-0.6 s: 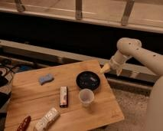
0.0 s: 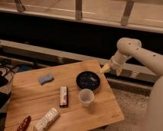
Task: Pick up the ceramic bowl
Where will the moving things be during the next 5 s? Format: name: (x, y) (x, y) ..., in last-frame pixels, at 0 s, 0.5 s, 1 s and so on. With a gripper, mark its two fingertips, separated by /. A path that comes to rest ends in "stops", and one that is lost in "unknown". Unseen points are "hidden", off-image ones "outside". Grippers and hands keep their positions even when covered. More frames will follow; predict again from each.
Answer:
robot's right gripper: (100, 74)/(115, 75) (100, 74)/(115, 75) (100, 74)/(115, 75) (100, 75)/(115, 75) (98, 76)/(113, 76) (97, 78)/(112, 77) (96, 80)/(110, 78) (95, 81)/(109, 79) (94, 82)/(108, 80) (94, 83)/(108, 81) (94, 84)/(107, 82)

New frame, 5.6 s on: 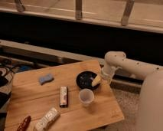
robot's right gripper: (93, 86)/(106, 83) (95, 80)/(109, 79) (94, 81)/(107, 81) (97, 82)/(103, 82) (99, 81)/(101, 81) (100, 78)/(102, 77) (97, 78)/(105, 77) (96, 81)/(109, 78) (94, 83)/(107, 80) (90, 86)/(103, 83) (93, 87)/(101, 86)

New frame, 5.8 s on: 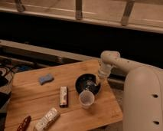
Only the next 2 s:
black ceramic bowl: (88, 85) (89, 82) (89, 80) (90, 78) (90, 78)
robot's right gripper: (97, 85)/(98, 85) (98, 82)/(98, 82) (99, 78)/(100, 78) (100, 76)/(100, 76) (100, 76)/(101, 76)

